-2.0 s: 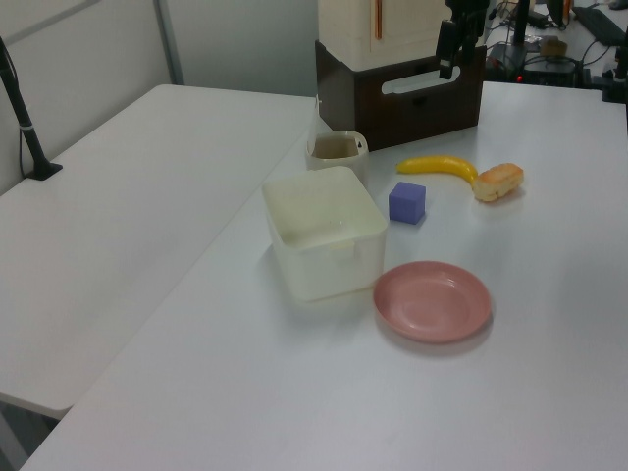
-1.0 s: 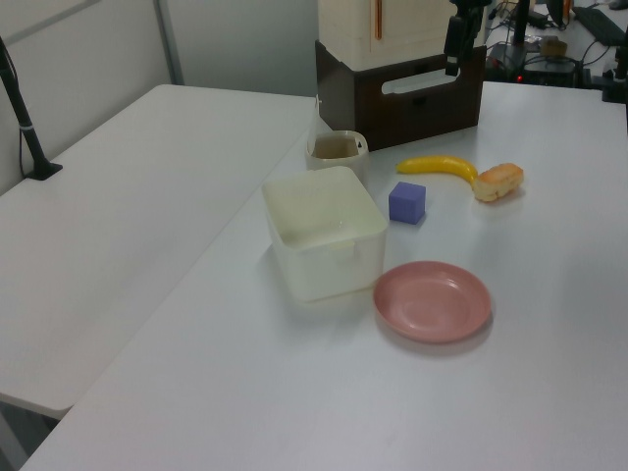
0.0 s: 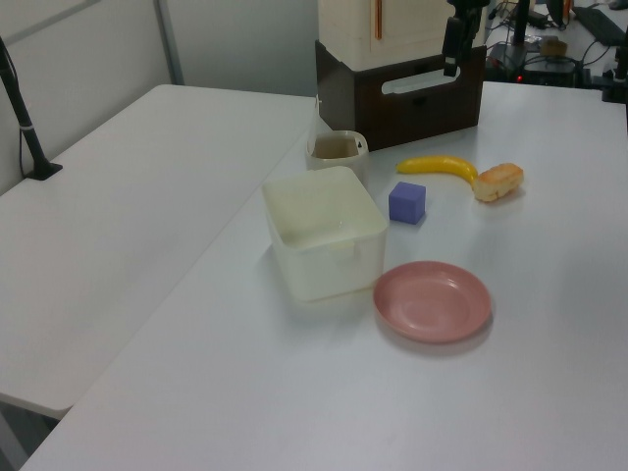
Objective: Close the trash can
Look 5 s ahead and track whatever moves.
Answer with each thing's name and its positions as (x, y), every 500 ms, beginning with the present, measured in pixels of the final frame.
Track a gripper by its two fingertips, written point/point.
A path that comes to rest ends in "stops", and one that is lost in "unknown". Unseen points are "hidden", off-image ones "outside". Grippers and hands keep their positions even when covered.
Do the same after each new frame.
gripper: (462, 61)/(449, 76) (462, 63)/(449, 78) (453, 84)/(451, 88) (428, 87)/(427, 87) (370, 77)/(370, 77) (344, 57)/(344, 57) (317, 83)/(316, 83) (312, 91)/(312, 91) (313, 97)/(312, 97) (318, 108)/(318, 109) (339, 121)/(338, 121)

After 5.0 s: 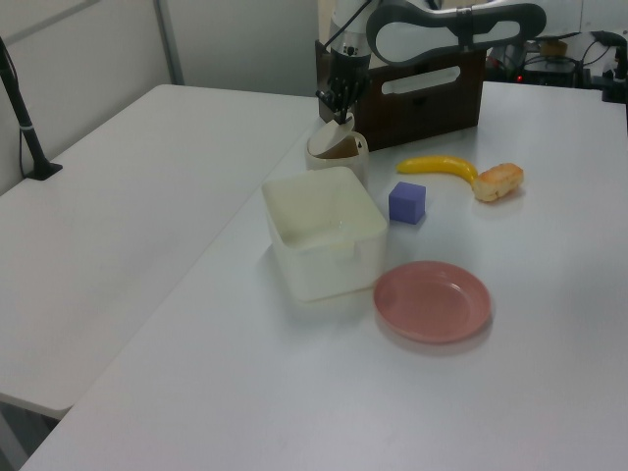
small white trash can: (338, 167) (338, 169) (338, 171) (341, 171) (343, 171) (350, 172) stops
gripper: (339, 121)/(339, 121) (348, 132)/(347, 132) (354, 140)/(354, 140) (357, 137)/(357, 137) (360, 139)/(360, 139) (363, 135)/(362, 136) (367, 138)/(365, 140) (377, 127)/(355, 138) (399, 91)/(370, 104) (436, 54)/(416, 65) (460, 38)/(446, 51)

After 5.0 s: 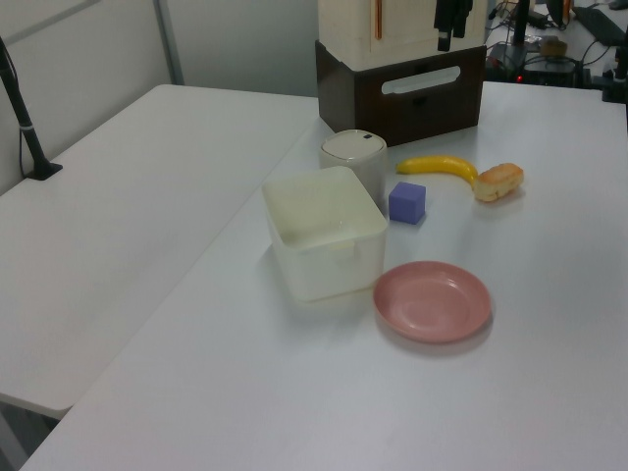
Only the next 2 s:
gripper: (459, 39)/(444, 52) (489, 32)/(475, 46) (478, 55)/(461, 70) (479, 53)/(463, 67) (475, 49)/(458, 63)

